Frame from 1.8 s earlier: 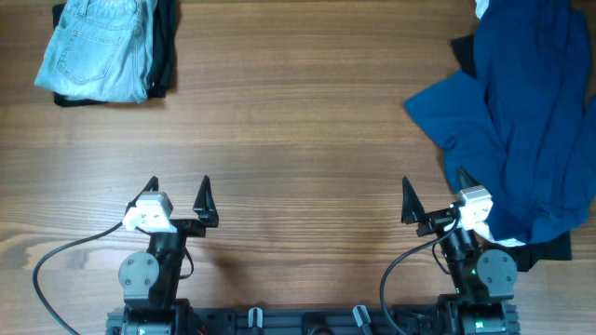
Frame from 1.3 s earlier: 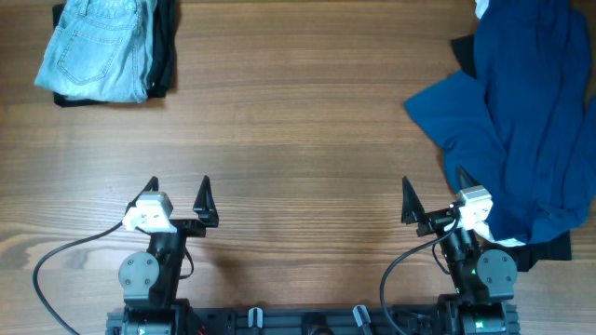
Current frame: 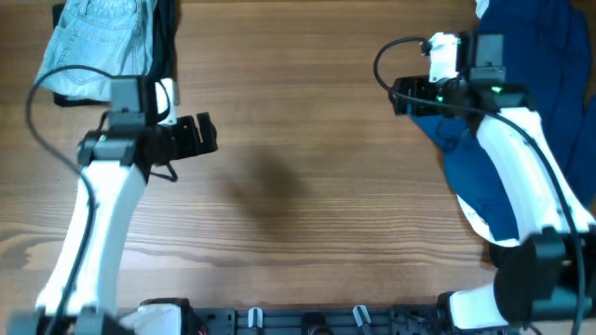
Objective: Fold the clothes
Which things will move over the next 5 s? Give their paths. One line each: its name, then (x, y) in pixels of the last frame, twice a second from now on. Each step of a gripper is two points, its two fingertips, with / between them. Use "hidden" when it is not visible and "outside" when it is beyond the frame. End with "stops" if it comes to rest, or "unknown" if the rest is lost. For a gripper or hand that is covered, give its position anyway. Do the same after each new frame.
blue polo shirt: (521, 121) (505, 117) (488, 113) (460, 113) (397, 127) (391, 128) (386, 129) (360, 132) (342, 133) stops
white T-shirt with black print: (517, 130) (510, 130) (504, 130) (489, 134) (452, 149) stops
black garment: (520, 156) (512, 157) (504, 158) (491, 161) (461, 172) stops
robot's left gripper: (169, 141)/(214, 131) (185, 149)/(226, 138) (190, 145)/(217, 137) (102, 139)/(131, 117) (100, 140)/(132, 116) (214, 137)/(251, 131) (276, 150)/(313, 160) (250, 143)/(286, 147) (184, 126)/(223, 117) (162, 129)/(202, 115) (170, 129)/(211, 117)
robot's right gripper: (391, 94)/(434, 89) (398, 113)/(433, 116) (421, 110)/(422, 110) (299, 101)/(299, 101) (226, 162)/(239, 148) (448, 101)/(490, 124) (509, 134)/(530, 165) (473, 115)/(473, 115) (246, 113)/(246, 113) (372, 51)/(401, 61) (402, 73)/(424, 85)

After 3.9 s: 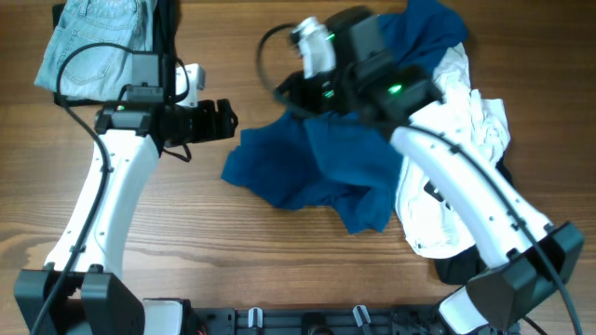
blue polo shirt: (342, 133) (341, 132) (341, 132) (332, 136) (315, 139) stops
white T-shirt with black print: (450, 149) (450, 149) (450, 149) (448, 146) (447, 143) (451, 143) (485, 117) (503, 114) (510, 119) (520, 123) (535, 127)
black garment: (461, 172) (461, 172) (461, 172) (458, 169) (455, 166) (454, 166) (482, 141) (498, 138) (505, 140) (517, 145) (534, 152)
robot's left gripper: (197, 127)/(236, 121) (157, 130)/(197, 115) (170, 129)/(211, 117) (170, 130)/(211, 118) (170, 130)/(211, 118) (170, 131)/(211, 119) (170, 131)/(211, 119) (170, 131)/(211, 119) (169, 129)/(211, 117) (171, 134)/(212, 122) (172, 126)/(213, 115)
robot's right gripper: (277, 94)/(277, 94) (349, 56)/(378, 62) (401, 68)/(428, 83) (384, 47)/(384, 47) (312, 79)/(351, 85) (412, 142)/(450, 162) (454, 102)/(484, 128) (494, 106)/(519, 137) (419, 47)/(455, 60) (440, 46)/(472, 56) (485, 47)/(520, 62)

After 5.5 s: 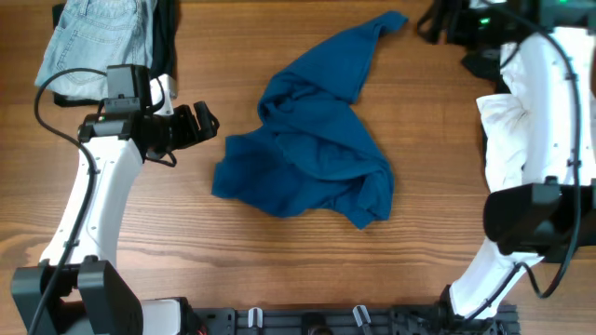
blue polo shirt: (312, 139) (312, 139) (312, 139) (312, 139) (312, 138) (350, 134) (420, 107) (365, 125) (346, 136) stops
robot's left gripper: (179, 139)/(218, 124) (216, 158)/(258, 149) (207, 166)/(251, 158) (218, 164)/(258, 155) (214, 154)/(255, 146) (205, 122)/(250, 114) (218, 109)/(262, 110) (191, 113)/(235, 108) (242, 105)/(286, 112) (296, 96)/(331, 120) (305, 105)/(309, 108)
robot's right gripper: (414, 31)/(456, 40) (365, 81)/(412, 83) (379, 103)/(432, 104) (360, 160)/(399, 163) (375, 171)/(376, 171) (418, 74)/(419, 74) (494, 20)/(494, 20) (325, 37)/(326, 37) (417, 22)/(462, 31) stops

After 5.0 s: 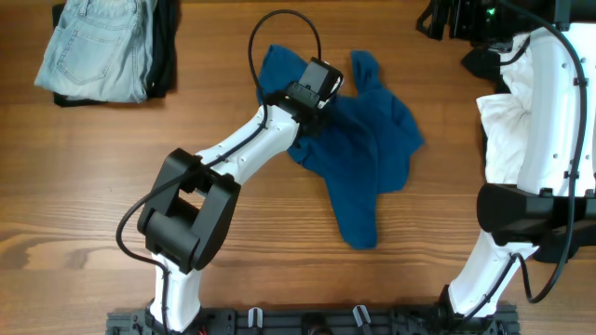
blue polo shirt: (346, 136) (284, 131) (275, 132) (270, 133) (270, 133) (274, 123) (261, 116) (244, 110) (244, 120) (244, 130) (244, 136)
robot's left gripper: (305, 105)/(309, 108) (175, 77)/(179, 77) (163, 129)/(210, 121) (214, 208)/(256, 195) (237, 206)/(238, 205) (217, 78)/(217, 78) (171, 10)/(171, 10) (156, 9)/(156, 9) (120, 23)/(121, 23) (167, 75)/(167, 75) (170, 88)/(171, 88)
robot's right gripper: (418, 26)/(464, 34) (418, 25)/(464, 34) (414, 34)/(460, 44) (414, 30)/(460, 39) (414, 29)/(460, 38) (412, 48)/(456, 58) (326, 68)/(362, 60) (262, 86)/(297, 70) (337, 45)/(366, 46) (315, 49)/(343, 50) (298, 40)/(324, 39)

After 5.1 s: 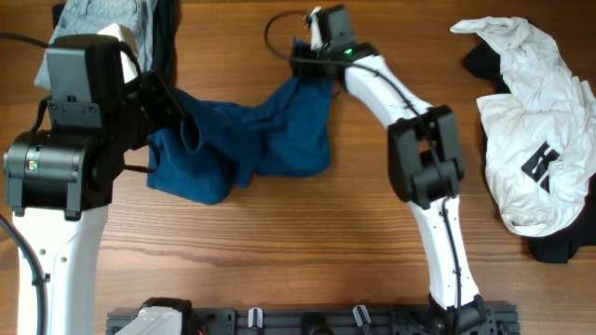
blue polo shirt: (244, 136) (244, 136) (250, 133) (289, 131) (298, 140) (298, 140) (298, 140) (298, 140) (295, 134) (296, 108) (298, 135)
robot's left gripper: (170, 88)/(171, 88) (170, 93)/(171, 93) (163, 92)/(163, 92) (142, 106)/(143, 106) (159, 115)/(159, 115) (159, 114)/(159, 114) (159, 116)/(159, 116) (159, 118)/(159, 117) (159, 112)/(159, 112) outside outside
robot's right gripper: (290, 62)/(315, 60) (301, 55)/(317, 53) (341, 45)/(342, 45) (416, 97)/(416, 97) (404, 126)/(425, 133) (406, 121)/(430, 128) (388, 139)/(408, 144) (404, 136)/(420, 140) (413, 135)/(413, 135) (589, 0)/(590, 0) outside

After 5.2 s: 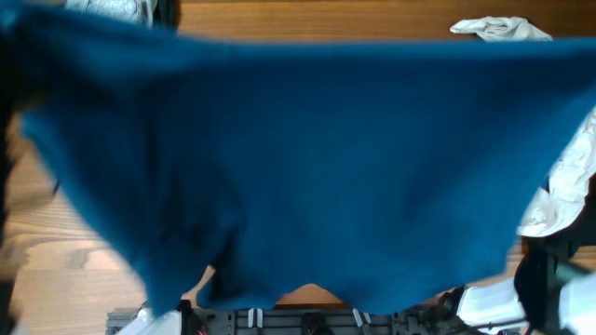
blue polo shirt: (298, 163) (326, 65) (303, 26) (314, 44) (324, 61) (335, 79) (309, 28) (310, 58) (327, 106) (333, 116) (335, 116)
robot's left gripper: outside outside outside outside outside outside outside (174, 50)/(175, 50) (175, 138)/(175, 138) (191, 152)/(191, 152) (200, 108)/(200, 108)
robot's right gripper: outside outside outside outside outside outside outside (487, 45)/(487, 45) (513, 154)/(514, 154) (476, 193)/(476, 193) (484, 163)/(484, 163)

